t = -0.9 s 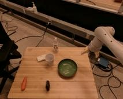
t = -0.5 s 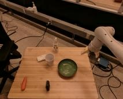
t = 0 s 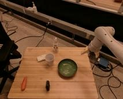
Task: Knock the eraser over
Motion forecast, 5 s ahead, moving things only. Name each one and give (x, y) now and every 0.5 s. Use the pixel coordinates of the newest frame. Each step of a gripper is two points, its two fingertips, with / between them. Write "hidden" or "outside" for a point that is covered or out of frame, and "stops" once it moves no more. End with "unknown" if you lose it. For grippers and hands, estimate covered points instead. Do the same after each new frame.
robot's right gripper: (96, 59)/(83, 56) (96, 59)/(83, 56) (93, 58)/(86, 57) (89, 60)/(88, 60) (84, 65)/(83, 64) (79, 72)/(78, 72) (79, 73)/(78, 73) (74, 77)/(73, 77) (61, 85)/(61, 85) (59, 87)/(58, 87) (57, 87)/(56, 87)

